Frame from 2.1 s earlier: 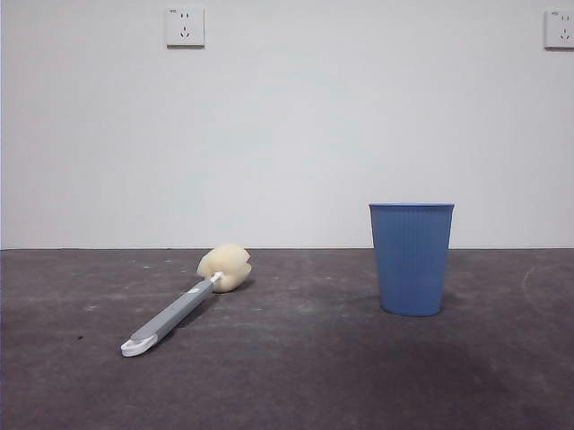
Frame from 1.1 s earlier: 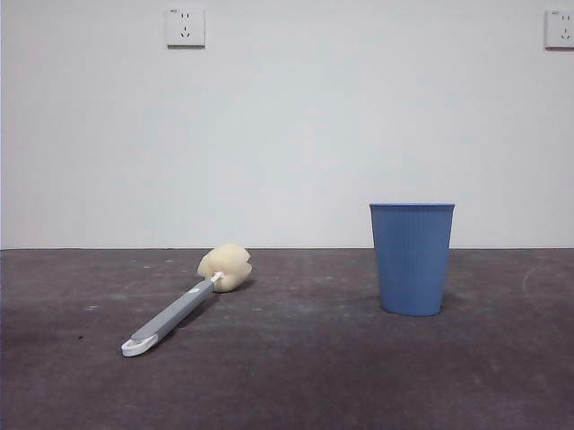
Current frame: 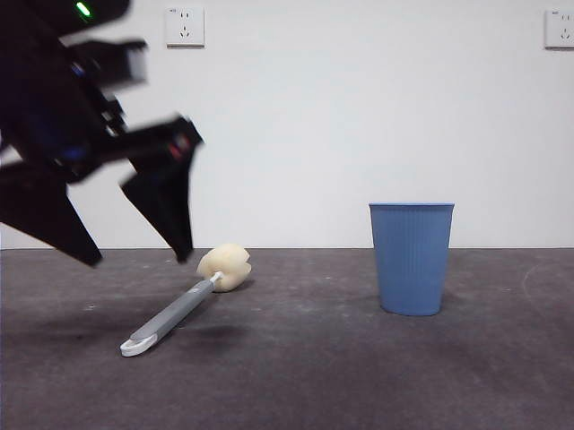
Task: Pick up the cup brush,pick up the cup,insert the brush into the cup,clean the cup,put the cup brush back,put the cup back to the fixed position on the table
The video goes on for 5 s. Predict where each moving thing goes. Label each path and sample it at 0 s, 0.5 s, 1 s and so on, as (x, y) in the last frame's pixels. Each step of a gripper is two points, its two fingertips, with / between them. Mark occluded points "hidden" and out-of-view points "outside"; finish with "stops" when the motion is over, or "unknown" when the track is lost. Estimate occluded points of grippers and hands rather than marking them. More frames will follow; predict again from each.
sponge cup brush with grey handle: (190, 297) (190, 297) (198, 300) (199, 224) (148, 111) (139, 106) (133, 111) (132, 112) (136, 118) (145, 133) (176, 179)
blue ribbed cup: (412, 258) (412, 258) (412, 258) (412, 258) (412, 258) (412, 258) (412, 258) (411, 257) (433, 232) (467, 194) (466, 188)
left gripper: (96, 262)/(183, 260) (117, 316)/(204, 327) (142, 326)/(177, 334) (141, 249)/(165, 255) (69, 133)/(92, 139) (53, 131)/(71, 133) (48, 134)/(65, 137) (47, 134)/(64, 137) (35, 141)/(50, 144) (16, 155)/(26, 160) (10, 196)/(18, 202)
right gripper: outside outside outside outside (440, 151)/(526, 196) (387, 226)/(471, 245) (373, 240)/(447, 251) (375, 245)/(433, 253) (404, 235)/(441, 228) (447, 216)/(461, 183) (477, 227)/(463, 164)

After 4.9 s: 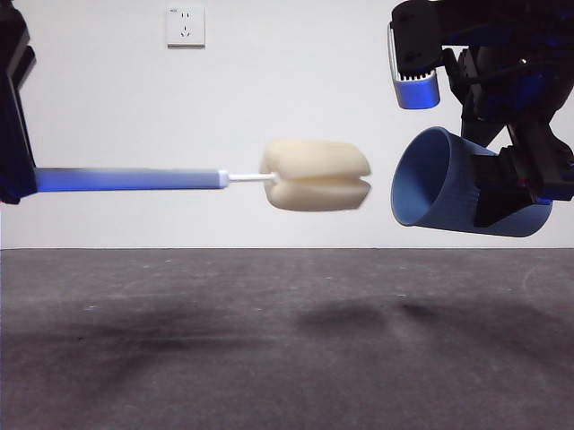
sponge cup brush with grey handle: (172, 179) (200, 181) (235, 226) (268, 226) (233, 239) (242, 208) (298, 209) (164, 181) (143, 124) (181, 246) (189, 283)
blue ribbed cup: (468, 185) (449, 213) (452, 209) (412, 229) (435, 233) (427, 229) (408, 229) (453, 217) (438, 52) (422, 33) (425, 34)
left gripper: (4, 195)/(13, 202) (48, 203)/(57, 210) (89, 252)/(96, 259) (149, 237)/(157, 244) (81, 249)/(88, 255) (117, 216)/(125, 221) (190, 206)/(197, 213) (20, 178)/(29, 183) (74, 135)/(95, 141) (137, 260)/(162, 269) (151, 304)/(173, 313)
right gripper: (478, 223)/(466, 161) (469, 253)/(443, 187) (470, 248)/(444, 184) (437, 270)/(407, 200) (459, 272)/(428, 203) (450, 269)/(419, 200) (433, 271)/(403, 200) (466, 258)/(450, 191) (411, 60)/(462, 47) (387, 15)/(456, 30) (390, 17)/(458, 31)

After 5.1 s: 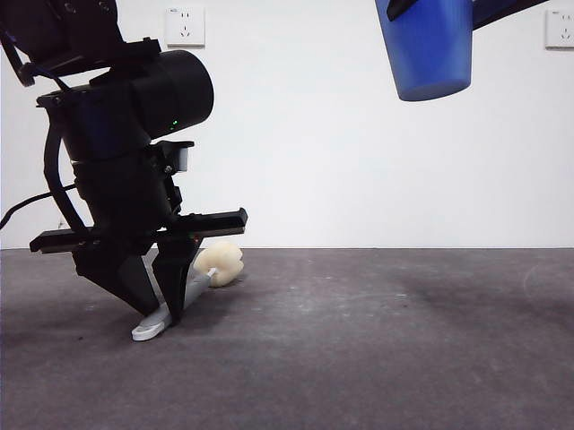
blue ribbed cup: (425, 34) (386, 120) (387, 221) (389, 254) stops
left gripper: (153, 314)/(176, 322) (126, 313)/(199, 315) (128, 190)/(194, 183) (117, 163)/(182, 157) (117, 163)/(182, 157) (116, 167)/(178, 162) (133, 184)/(171, 175) (146, 179)/(152, 183) (151, 176)/(157, 180) outside outside
right gripper: (390, 17)/(458, 31) (354, 119)/(417, 127) (357, 216)/(408, 221) (360, 250)/(408, 250) (358, 252)/(426, 253) (401, 219)/(485, 233) (459, 72)/(541, 122) (494, 75)/(512, 90) (500, 80)/(509, 86) stops

